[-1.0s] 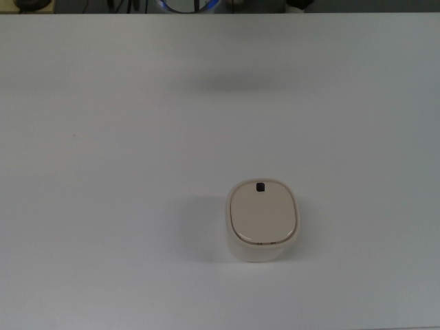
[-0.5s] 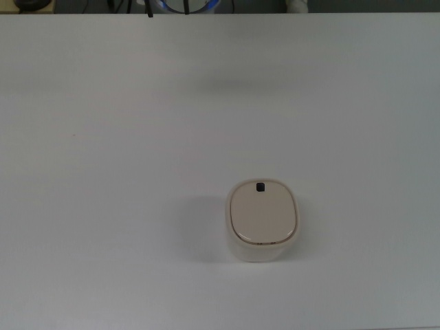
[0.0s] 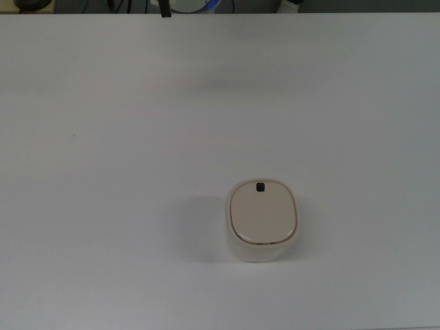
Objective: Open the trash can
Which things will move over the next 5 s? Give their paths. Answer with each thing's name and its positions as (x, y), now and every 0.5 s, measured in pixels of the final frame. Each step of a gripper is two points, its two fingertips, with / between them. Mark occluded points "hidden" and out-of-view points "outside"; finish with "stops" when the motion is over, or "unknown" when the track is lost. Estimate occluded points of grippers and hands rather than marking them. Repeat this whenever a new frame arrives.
gripper: (165, 14)/(169, 14) (171, 41)/(172, 41) (208, 121)/(208, 121) (239, 155)/(239, 155) (250, 179)/(250, 179) (258, 191)/(259, 191) (260, 193)/(260, 193) (262, 188)/(262, 188) (243, 132)/(244, 132) (200, 74)/(200, 74) (177, 48)/(180, 48)

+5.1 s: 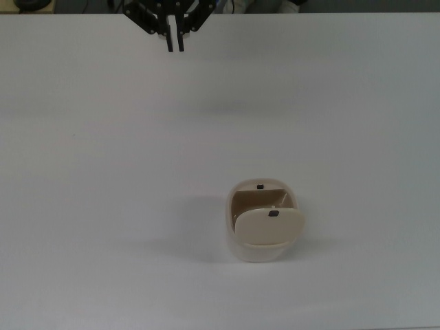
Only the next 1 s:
gripper: (172, 48)/(180, 48) (146, 45)/(182, 45) (133, 41)/(188, 41)

